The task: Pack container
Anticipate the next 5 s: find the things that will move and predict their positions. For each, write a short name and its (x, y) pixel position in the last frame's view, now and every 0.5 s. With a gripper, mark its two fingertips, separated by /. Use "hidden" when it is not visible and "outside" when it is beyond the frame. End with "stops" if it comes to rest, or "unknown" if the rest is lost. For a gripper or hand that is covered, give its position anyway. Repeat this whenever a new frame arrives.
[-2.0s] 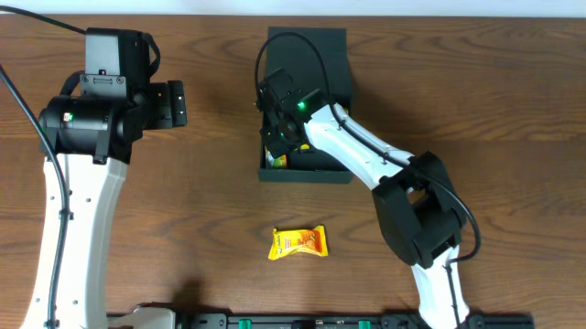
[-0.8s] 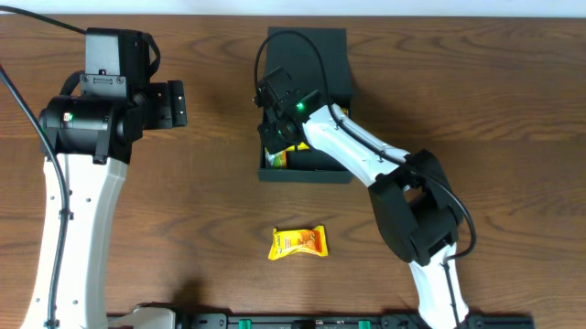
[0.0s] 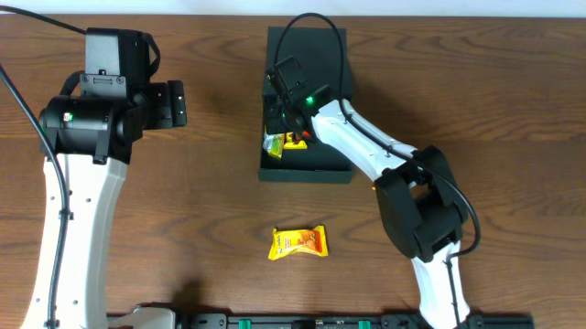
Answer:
left gripper: (84, 110)/(181, 110) (84, 110)/(181, 110) (84, 110)/(181, 110) (85, 115)/(182, 114) (87, 133)/(184, 131) (91, 140)/(188, 131) stops
right gripper: (269, 131)/(281, 129) (269, 126)/(284, 124) (284, 109)/(302, 107) (353, 110)/(389, 110) (366, 180)/(419, 199) (312, 209)/(365, 250) (293, 221)/(330, 271) (288, 226)/(315, 274) (289, 228)/(308, 266) (292, 231)/(307, 261) (290, 230)/(305, 257)

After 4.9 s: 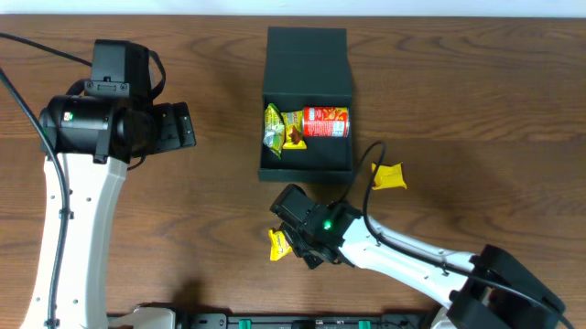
long yellow-orange snack packet: (297, 241) (286, 236) (279, 210) (299, 157) (290, 131) (293, 116) (290, 122) (289, 125) stops
right gripper: (292, 231)/(307, 259) (283, 226)/(298, 249) (274, 204)/(293, 216) (293, 160)/(313, 158) (279, 135)/(301, 129) (285, 117)/(305, 111) (282, 121)/(303, 114) (308, 111)/(340, 106) (342, 99)/(388, 94) (367, 118)/(422, 112) (376, 184)/(436, 174)

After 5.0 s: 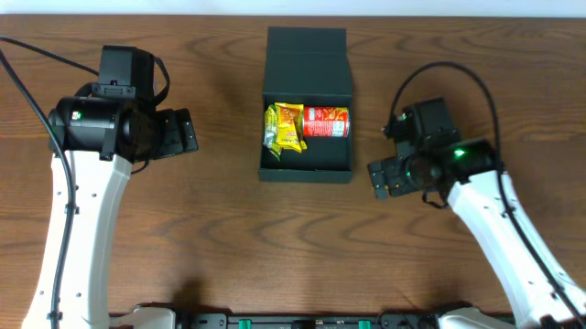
small yellow packet: hidden hidden hidden hidden hidden (387, 154) (367, 154) (342, 150) (327, 151) (324, 159) (323, 163)
left gripper: (97, 145)/(193, 134) (97, 145)/(193, 134) (97, 145)/(193, 134) (97, 145)/(193, 134) (97, 145)/(193, 134) (97, 145)/(193, 134) (97, 142)/(193, 130) (97, 142)/(193, 130) (98, 139)/(193, 128) (101, 129)/(193, 117) (140, 100)/(204, 90)
right gripper: (376, 184)/(436, 174) (372, 182)/(419, 174) (371, 180)/(409, 175) (372, 173)/(405, 170) (375, 163)/(404, 162) (378, 154)/(402, 153) (360, 152)/(383, 153) (335, 149)/(358, 150) (321, 146)/(346, 148) (325, 133)/(357, 135) (365, 95)/(389, 102)

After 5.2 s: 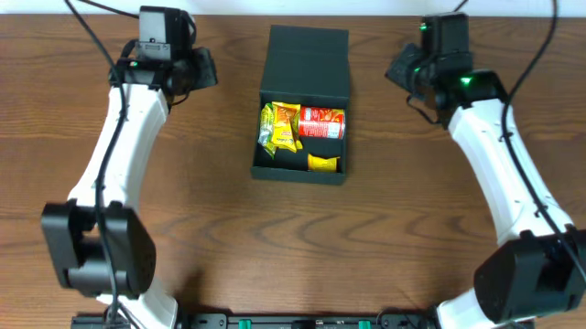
green snack packet: (267, 131) (267, 131) (267, 131) (267, 131) (266, 126) (272, 122) (273, 111) (276, 109) (276, 122) hidden hidden
long yellow-orange snack packet: (285, 126) (285, 126) (285, 126) (285, 126) (284, 122) (289, 117) (290, 107) (292, 104) (290, 118) hidden hidden
small yellow packet: (323, 163) (323, 163) (323, 163) (323, 163) (320, 159) (328, 153) (329, 143) (334, 138) (335, 141) hidden hidden
dark box with hinged lid: (303, 106) (303, 106) (303, 106) (303, 106) (302, 101) (307, 92) (308, 80) (310, 75) (310, 116) (310, 121) (310, 122)
red can: (321, 122) (321, 122) (321, 122) (321, 122) (320, 119) (325, 112) (327, 103) (330, 99) (325, 106) hidden hidden
yellow-brown candy packet: (290, 130) (290, 130) (290, 130) (290, 130) (288, 125) (295, 120) (296, 110) (299, 106) (298, 117) hidden hidden
left gripper: (165, 84)/(212, 75) (223, 73)/(236, 69) (242, 83)/(248, 79) (253, 86)/(256, 81) (257, 74)/(261, 69) (260, 69)/(264, 64) (260, 52)/(265, 48) (263, 46)/(266, 41) (282, 40)/(284, 37) (275, 19)/(277, 15) (224, 45)/(228, 41)
right gripper: (391, 73)/(407, 84) (373, 84)/(379, 92) (367, 83)/(372, 90) (352, 87)/(355, 92) (350, 80)/(353, 86) (353, 69)/(356, 75) (355, 53)/(357, 58) (354, 43)/(356, 48) (341, 45)/(342, 48) (365, 38)/(367, 42) (407, 55)/(412, 58)

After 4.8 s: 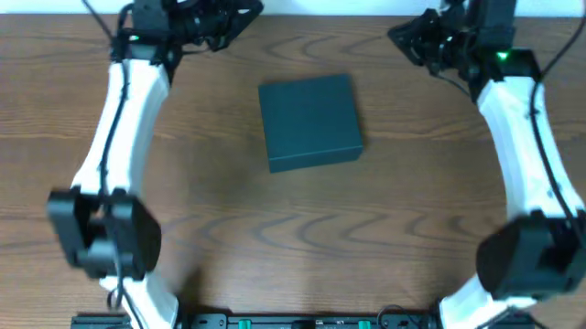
dark box with hinged lid: (310, 122) (310, 122) (310, 122) (309, 122) (307, 117) (320, 112) (316, 124) (308, 134) (304, 137) stops
left gripper: (261, 9)/(263, 5) (193, 90)/(200, 88) (223, 130)/(230, 128) (250, 129)/(257, 128) (258, 119)/(263, 116) (270, 121)/(275, 118) (268, 136)/(273, 132) (260, 142)/(265, 138) (256, 143)/(260, 139) (258, 144)/(262, 141) (245, 142)/(250, 139)
right gripper: (388, 32)/(390, 37) (422, 87)/(429, 89) (395, 122)/(402, 122) (355, 125)/(362, 126) (348, 125)/(353, 127) (360, 118)/(365, 121) (357, 126)/(362, 130) (349, 137)/(354, 140) (344, 141)/(349, 145) (344, 142)/(349, 146) (355, 135)/(361, 139)

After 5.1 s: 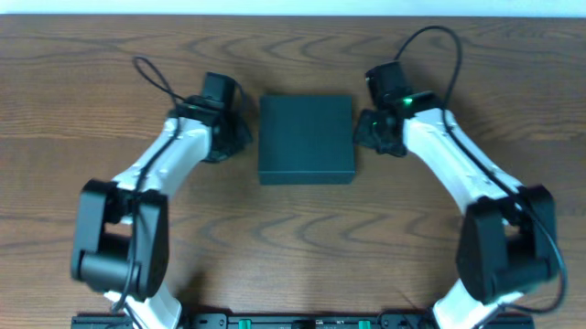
left gripper: (242, 142)/(247, 139) (169, 126)/(192, 122) (105, 207)/(195, 207) (33, 294)/(122, 283) (116, 201)/(180, 207) (140, 187)/(199, 189) (142, 196)/(202, 190) (144, 191)/(200, 188) (147, 187)/(198, 185) stops
right gripper: (358, 133)/(363, 137) (408, 130)/(430, 133) (428, 192)/(517, 190) (428, 266)/(497, 249) (408, 182)/(471, 168) (396, 168)/(453, 160) (389, 177)/(440, 174) (392, 184)/(443, 182) (394, 192)/(446, 191) (398, 193)/(450, 193) (403, 191)/(454, 190)

